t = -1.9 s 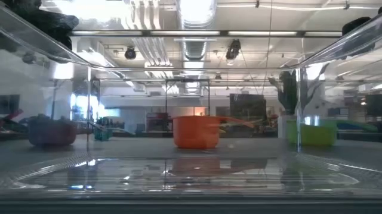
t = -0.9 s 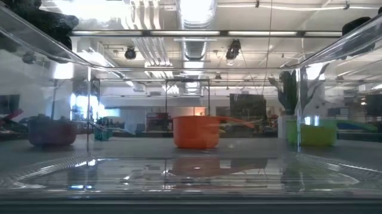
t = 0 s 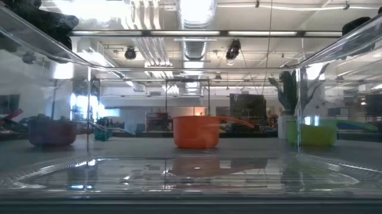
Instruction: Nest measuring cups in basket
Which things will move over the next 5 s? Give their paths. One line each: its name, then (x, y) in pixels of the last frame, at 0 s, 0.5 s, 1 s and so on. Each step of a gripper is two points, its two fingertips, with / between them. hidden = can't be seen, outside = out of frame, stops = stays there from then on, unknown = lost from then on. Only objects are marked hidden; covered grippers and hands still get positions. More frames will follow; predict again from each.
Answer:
robot's right gripper: outside outside outside outside outside outside outside outside outside outside (319, 22)/(319, 22)

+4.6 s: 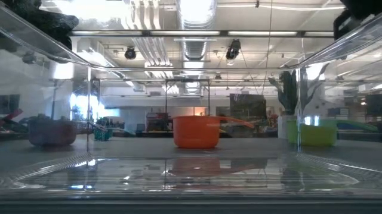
green measuring cup: (316, 132) (316, 132) (316, 132) (316, 132) (316, 132) (316, 132) (316, 132) (312, 128) (290, 107) (249, 102) (204, 100)
robot's right gripper: outside (322, 23)/(322, 24) (334, 37)/(327, 43) (351, 81)/(342, 82) (364, 111)/(350, 109) (356, 125)/(344, 121) (354, 130)/(342, 126) (359, 144)/(350, 141) (336, 127)/(330, 125) (267, 68)/(265, 71) (231, 89)/(230, 89)

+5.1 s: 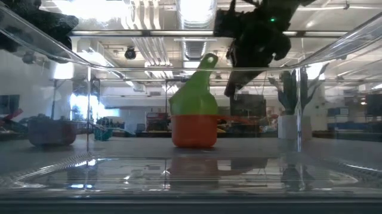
green measuring cup: (195, 100) (195, 100) (196, 100) (196, 100) (197, 100) (197, 100) (196, 98) (197, 92) (199, 83) (207, 76) (236, 85)
robot's right gripper: (226, 94)/(225, 94) (231, 82)/(230, 83) (224, 29)/(225, 36) (205, 48)/(213, 65) (201, 64)/(213, 79) (209, 68)/(210, 72) (210, 69)/(210, 69) (209, 62)/(209, 62) (211, 41)/(211, 41) (211, 52)/(211, 52) (250, 59)/(250, 59)

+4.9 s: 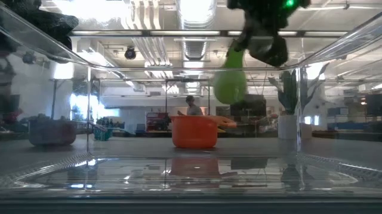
green measuring cup: (230, 80) (260, 106) (280, 126) (284, 131) stops
robot's right gripper: (239, 52)/(239, 52) (276, 92)/(276, 92) (294, 109)/(292, 105) (304, 90)/(298, 86) (296, 102)/(313, 104) (284, 118)/(312, 121) (289, 124)/(318, 123) (303, 112)/(329, 112) (289, 112)/(315, 122) (285, 130)/(312, 131) (289, 131)/(307, 130)

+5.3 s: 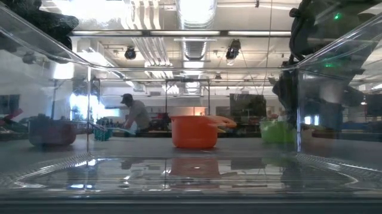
green measuring cup: (280, 131) (278, 131) (264, 113) (234, 90) (223, 95) (218, 108) (214, 120) (214, 124) stops
orange measuring cup: (197, 131) (197, 131) (197, 131) (197, 131) (202, 131) (209, 131) (214, 131) stops
robot's right gripper: (292, 131)/(303, 130) (297, 133)/(305, 132) (283, 115)/(292, 116) (246, 80)/(254, 85) (215, 89)/(225, 93) (219, 107)/(229, 109) (230, 114)/(239, 114) (220, 103)/(238, 105) (210, 110)/(237, 113) (224, 121)/(246, 119) (238, 122)/(244, 119)

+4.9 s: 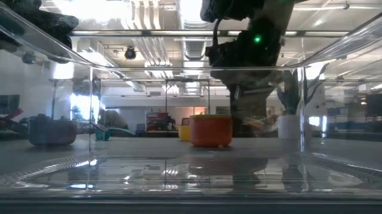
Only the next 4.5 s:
robot's left gripper: (76, 22)/(76, 22) (76, 22)/(76, 22) (76, 22)/(76, 22) (76, 22)/(76, 22) (76, 22)/(76, 22) (76, 22)/(76, 22) (76, 22)/(76, 22) (76, 22)/(76, 22) (78, 5)/(78, 5) (96, 30)/(96, 30)
robot's right gripper: (236, 123)/(244, 120) (243, 111)/(247, 108) (199, 63)/(209, 70) (176, 60)/(185, 68) (178, 57)/(187, 65) (177, 55)/(185, 62) (161, 37)/(170, 51) (162, 32)/(169, 46) outside/(198, 9) outside/(239, 10)

